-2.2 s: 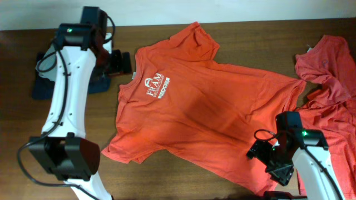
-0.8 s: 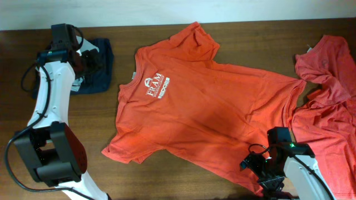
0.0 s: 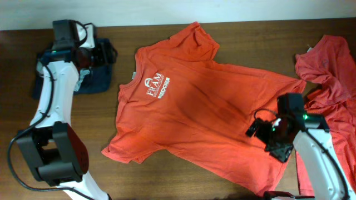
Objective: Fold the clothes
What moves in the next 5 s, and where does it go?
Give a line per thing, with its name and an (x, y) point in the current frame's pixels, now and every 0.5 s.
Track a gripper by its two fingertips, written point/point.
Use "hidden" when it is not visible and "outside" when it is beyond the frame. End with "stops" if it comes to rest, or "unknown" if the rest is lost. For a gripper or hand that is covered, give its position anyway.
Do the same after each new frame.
orange T-shirt with white logo: (204, 107) (204, 107) (204, 107) (204, 107) (204, 107) (203, 106) (200, 106) (195, 106) stops
robot's left gripper: (99, 57)/(118, 53) (137, 16)/(157, 18) (161, 22)/(161, 22) (159, 42)/(159, 42) (160, 44)/(160, 44) (155, 52)/(155, 52) (137, 52)/(137, 52) (126, 53)/(126, 53) (136, 33)/(139, 33) (114, 39)/(136, 36) (109, 39)/(134, 35)
robot's right gripper: (248, 133)/(270, 151) (272, 107)/(291, 128) (272, 107)/(291, 128) (272, 107)/(291, 128) (272, 107)/(291, 128) (272, 107)/(291, 128) (272, 107)/(291, 128) (272, 107)/(291, 128) (272, 107)/(291, 128) (275, 97)/(294, 117) (274, 99)/(289, 114)

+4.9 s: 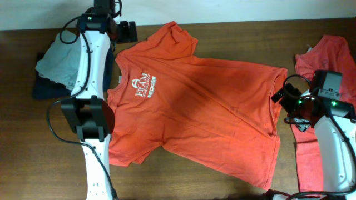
robot's right gripper: (274, 96)/(292, 116) (285, 93)/(285, 93) (285, 77)/(285, 77) (283, 68)/(288, 70) (280, 78)/(284, 80) (280, 75)/(286, 79) (279, 74)/(284, 77) (272, 75)/(276, 79) (275, 77)/(275, 77) (273, 75)/(284, 81) (277, 70)/(287, 77)

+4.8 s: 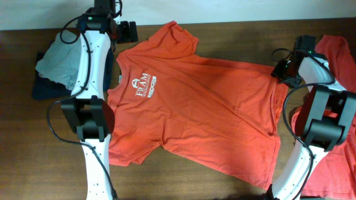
robot's right gripper: (274, 75)/(284, 81) (285, 72)/(287, 73) (285, 72)/(290, 76) (286, 74)/(289, 77) (286, 73)/(289, 77) (284, 74)/(288, 78) (284, 72)/(287, 76) (282, 71)/(285, 75) (280, 76)/(284, 81) (283, 77)/(283, 78) (285, 75)/(286, 75)

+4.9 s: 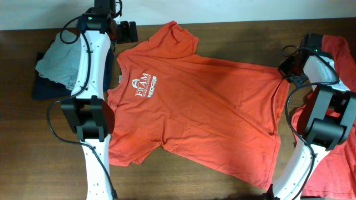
robot's right gripper: (285, 76)/(285, 76) (287, 73)/(288, 74) (291, 67)/(291, 68) (290, 57)/(301, 59) (292, 51)/(313, 57) (305, 74)/(310, 76) (296, 87)/(303, 90) (264, 147)/(272, 152) (251, 168)/(262, 178) (251, 164)/(268, 181) (254, 156)/(272, 178)

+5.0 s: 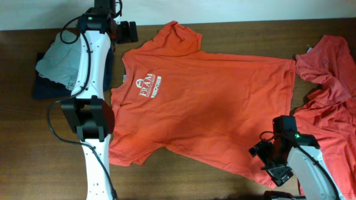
robot's right gripper: (254, 156)/(272, 178) (251, 159)/(265, 175) (258, 161)/(276, 179) (269, 157)/(286, 177) (265, 153)/(282, 173) (263, 156)/(277, 173) (264, 154)/(272, 164) (262, 156)/(266, 161) (255, 164)/(268, 181) (254, 171)/(267, 190) (259, 176)/(263, 182)

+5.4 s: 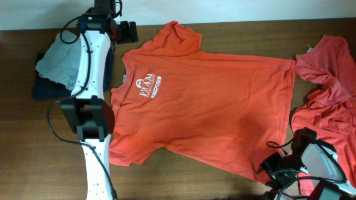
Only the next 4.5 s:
robot's left gripper: (109, 39)/(134, 35) (109, 39)/(134, 35) (109, 39)/(134, 35) (109, 39)/(134, 35) (98, 69)/(125, 64) (89, 85)/(119, 74) (91, 130)/(118, 119) (100, 147)/(117, 141) (106, 152)/(115, 148) (105, 152)/(118, 147)
robot's right gripper: (258, 173)/(266, 184) (263, 176)/(263, 176) (266, 160)/(267, 161) (263, 159)/(263, 160) (264, 155)/(264, 155) stops

